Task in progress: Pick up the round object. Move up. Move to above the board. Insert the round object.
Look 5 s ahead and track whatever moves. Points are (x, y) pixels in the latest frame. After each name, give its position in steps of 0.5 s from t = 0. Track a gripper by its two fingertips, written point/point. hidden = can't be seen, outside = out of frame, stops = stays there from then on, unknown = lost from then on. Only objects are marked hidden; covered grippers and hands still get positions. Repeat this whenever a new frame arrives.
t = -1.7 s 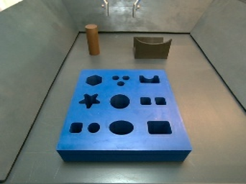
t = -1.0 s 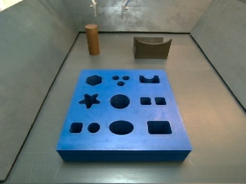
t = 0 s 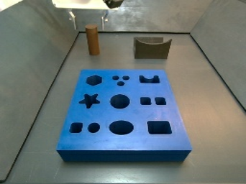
gripper: (102, 30)/(79, 29) (102, 35)/(79, 34) (107, 36)/(84, 35) (101, 36)/(91, 35) stops

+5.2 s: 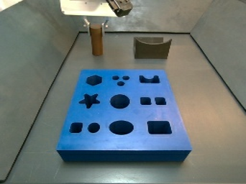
brown cylinder: (97, 40) (97, 39) (100, 25) (100, 12) hidden hidden hidden (106, 9) (111, 25) (117, 41) (118, 72)
gripper: (103, 36)/(92, 36) (104, 34)/(93, 34) (105, 20)/(95, 20) (106, 0)/(94, 1) outside outside outside outside (128, 25)/(109, 24) (128, 37)/(109, 35) (130, 65)/(110, 64)

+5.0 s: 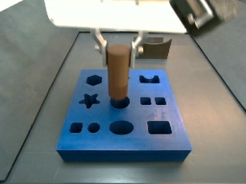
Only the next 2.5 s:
brown cylinder: (118, 72) (124, 80) (123, 81) (117, 85) (115, 97) (115, 104)
blue board with shaped holes: (123, 114) (123, 114) (123, 114) (120, 114) (117, 119) (117, 122)
gripper: (130, 65)/(110, 64) (136, 77)/(117, 76) (134, 76)/(115, 75) (128, 81)/(110, 79) (125, 94)/(107, 93) (125, 103)/(107, 102)

